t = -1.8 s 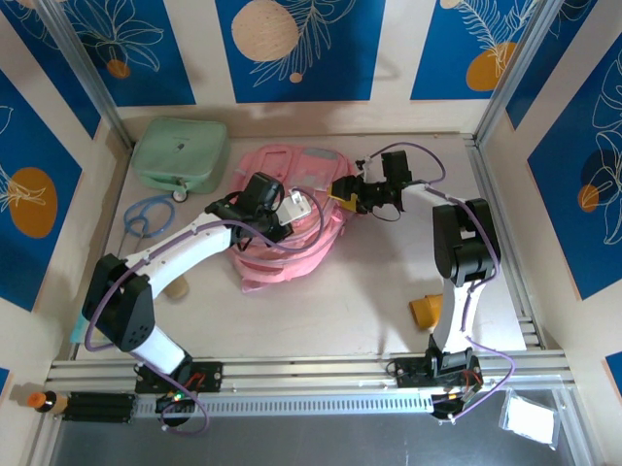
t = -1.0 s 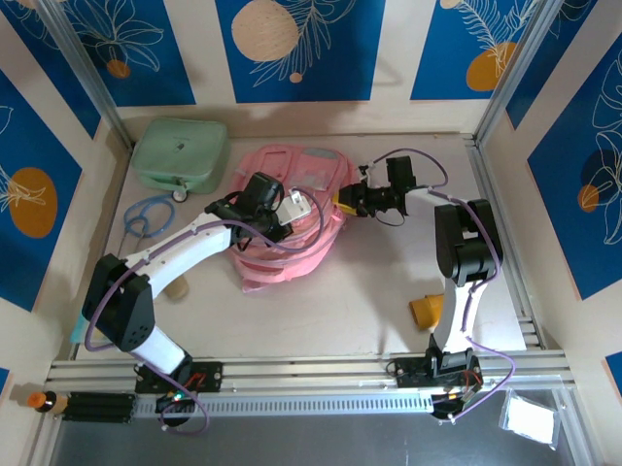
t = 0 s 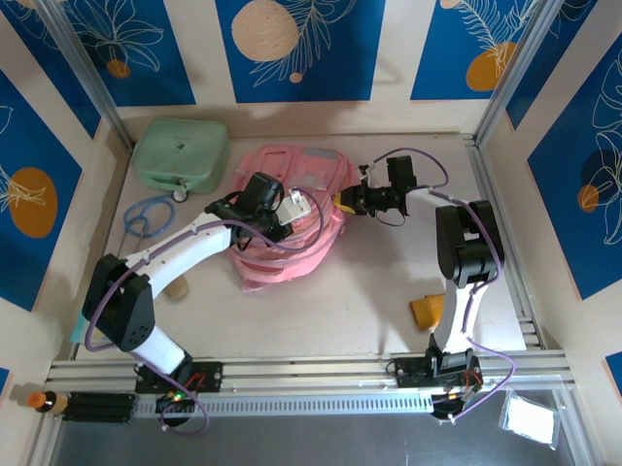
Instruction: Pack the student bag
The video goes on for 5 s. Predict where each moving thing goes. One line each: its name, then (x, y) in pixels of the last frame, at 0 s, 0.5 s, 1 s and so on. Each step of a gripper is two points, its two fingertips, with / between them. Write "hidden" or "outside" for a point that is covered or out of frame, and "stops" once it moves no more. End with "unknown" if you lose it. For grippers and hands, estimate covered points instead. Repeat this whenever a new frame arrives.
pink backpack: (291, 211) (292, 211) (296, 208) (301, 206) (305, 205) (308, 203) (308, 203) (308, 203) stops
robot's left gripper: (286, 222)/(286, 223) (287, 222)/(287, 223) (293, 219)/(294, 220) (301, 212)/(302, 212) (313, 209)/(314, 210) (318, 207)/(319, 207) (319, 206)/(319, 207) (312, 204)/(318, 209) (284, 219)/(305, 221) (305, 237)/(318, 236) (307, 231)/(314, 231)
robot's right gripper: (335, 202)/(336, 204) (338, 204)/(338, 204) (328, 224)/(328, 224) (324, 236)/(324, 236) (322, 237)/(322, 237) (362, 208)/(375, 214) (343, 199)/(351, 213) (330, 208)/(331, 211) (321, 210)/(321, 211) stops

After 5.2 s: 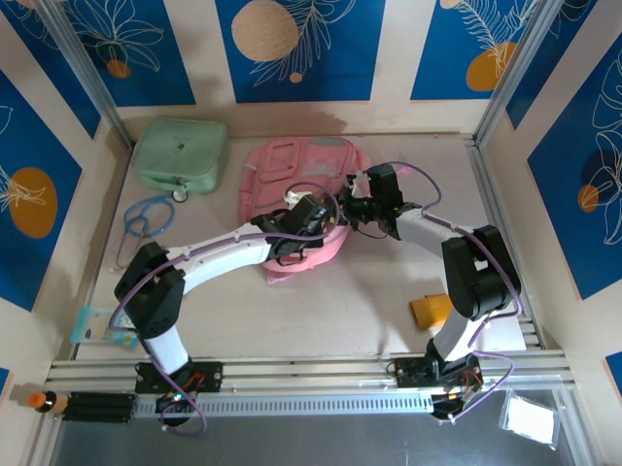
pink backpack: (302, 202) (302, 202) (308, 203) (315, 204) (321, 204) (326, 204) stops
robot's left gripper: (308, 232)/(311, 232) (310, 233)/(311, 233) (278, 237)/(278, 237) (283, 237)/(283, 237) (323, 240)/(323, 241) (321, 242)/(322, 242) (292, 233)/(292, 233) (275, 209)/(281, 209) (210, 222)/(242, 216) (156, 267)/(186, 246) (154, 268)/(178, 251)
robot's right gripper: (317, 210)/(318, 211) (318, 210)/(318, 211) (335, 209)/(335, 210) (340, 203)/(347, 215) (331, 207)/(341, 222) (342, 215)/(343, 217) (348, 210)/(349, 212) (347, 210)/(348, 211) (350, 213)/(366, 227) (368, 210)/(394, 230) (364, 211)/(392, 229)

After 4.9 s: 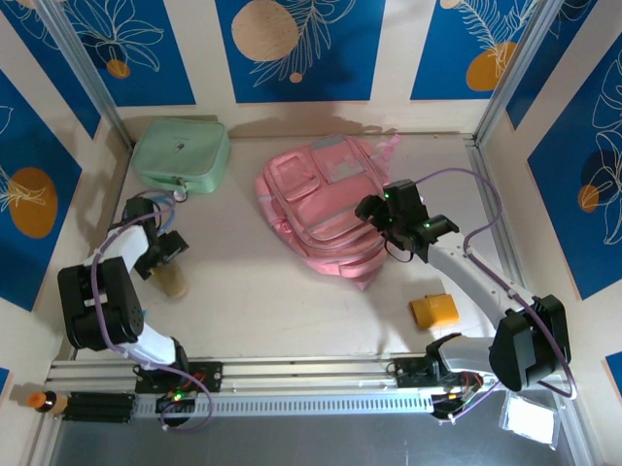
tan cylindrical bottle: (168, 273) (169, 272) (172, 268) (185, 259) (234, 229) (279, 212) (316, 201) (353, 190) (389, 188) (410, 193) (411, 197)
robot's left gripper: (154, 270)/(179, 252) (158, 268)/(178, 256) (160, 265)/(178, 254) (171, 257)/(187, 248) (224, 220)/(237, 208) (268, 208)/(277, 194) (269, 206)/(279, 191) (263, 202)/(290, 195) (331, 213)/(351, 229) (340, 217)/(352, 231) (347, 222)/(348, 223)
robot's right gripper: (365, 210)/(392, 229) (363, 211)/(391, 228) (362, 210)/(389, 226) (356, 209)/(383, 224) (295, 225)/(318, 227) (271, 223)/(288, 222) (280, 218)/(288, 218) (333, 202)/(341, 204) (383, 199)/(392, 202) (403, 201)/(412, 207) (405, 205)/(413, 210)

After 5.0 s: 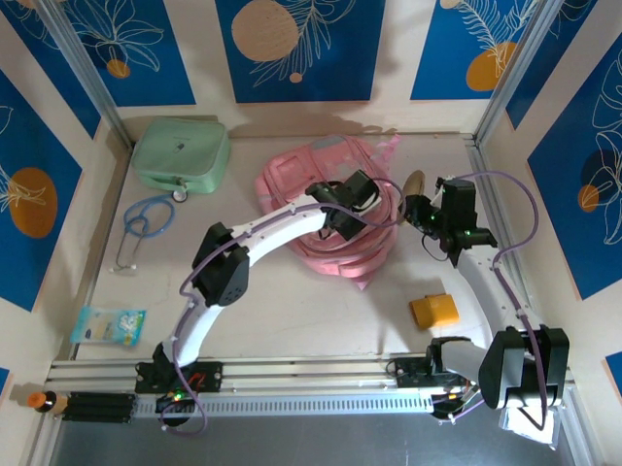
tan cylindrical bottle: (411, 197) (385, 207) (353, 209) (336, 210) (329, 216) (324, 220) (324, 220) hidden hidden hidden hidden
robot's left gripper: (347, 222)/(348, 222) (334, 188)/(335, 188) (340, 184)/(341, 184) (338, 180)/(339, 180) (335, 176)/(336, 176) (335, 175)/(336, 176) (335, 176)/(336, 176) (334, 175)/(335, 175) (344, 189)/(348, 190) (305, 217)/(323, 216) (278, 218)/(292, 207)
robot's right gripper: (405, 205)/(413, 211) (384, 210)/(391, 215) (346, 215)/(352, 221) (315, 217)/(320, 223) (319, 206)/(329, 220) (333, 229)/(342, 240) (326, 229)/(331, 235) (319, 217)/(322, 220) (374, 216)/(387, 231) (384, 207)/(402, 222) (371, 215)/(389, 230)

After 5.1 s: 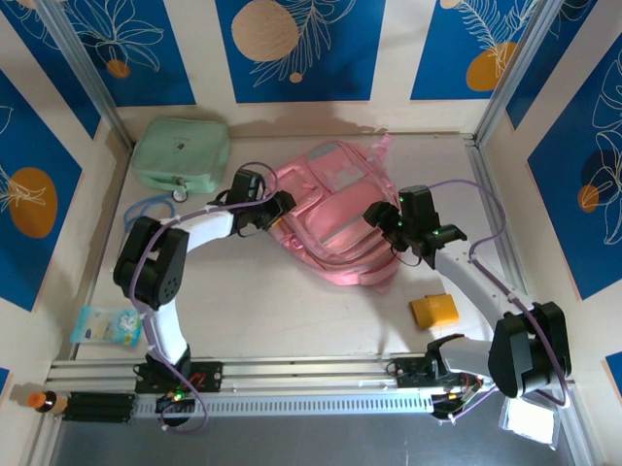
pink backpack: (334, 212) (334, 212) (328, 206) (322, 202) (323, 201) stops
robot's left gripper: (280, 217)/(293, 206) (285, 212)/(293, 204) (282, 206)/(283, 205) (275, 210)/(275, 210) (282, 209)/(283, 209) stops
robot's right gripper: (370, 216)/(388, 231) (361, 219)/(378, 234) (355, 205)/(371, 217) (360, 182)/(380, 193) (324, 230)/(344, 235) (306, 235)/(318, 239) (297, 228)/(309, 232) (299, 226)/(307, 229) (303, 227)/(308, 229) (320, 232)/(320, 232) (347, 245)/(348, 245)

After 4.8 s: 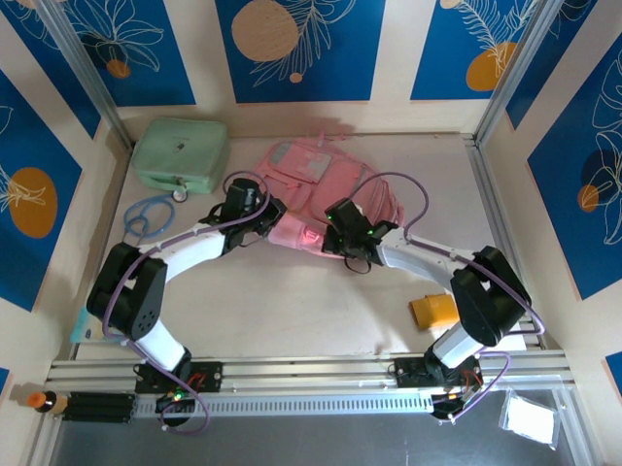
pink backpack: (328, 198) (316, 195) (305, 192) (296, 191) (296, 191) (297, 191) (301, 193) (314, 199) stops
robot's left gripper: (283, 209)/(284, 208) (281, 209)/(284, 206) (256, 217)/(268, 204) (266, 225)/(273, 212) (274, 223)/(279, 215) (280, 218)/(280, 217) (283, 216)/(283, 215) (281, 210)/(285, 207) (252, 217)/(262, 206) (266, 230)/(274, 218) (267, 235)/(273, 225)
robot's right gripper: (335, 241)/(336, 241) (359, 241)/(359, 241) (326, 237)/(326, 237) (296, 238)/(296, 238) (295, 238)/(295, 238) (308, 239)/(308, 239) (344, 223)/(344, 223) (335, 240)/(335, 241) (287, 242)/(287, 242) stops

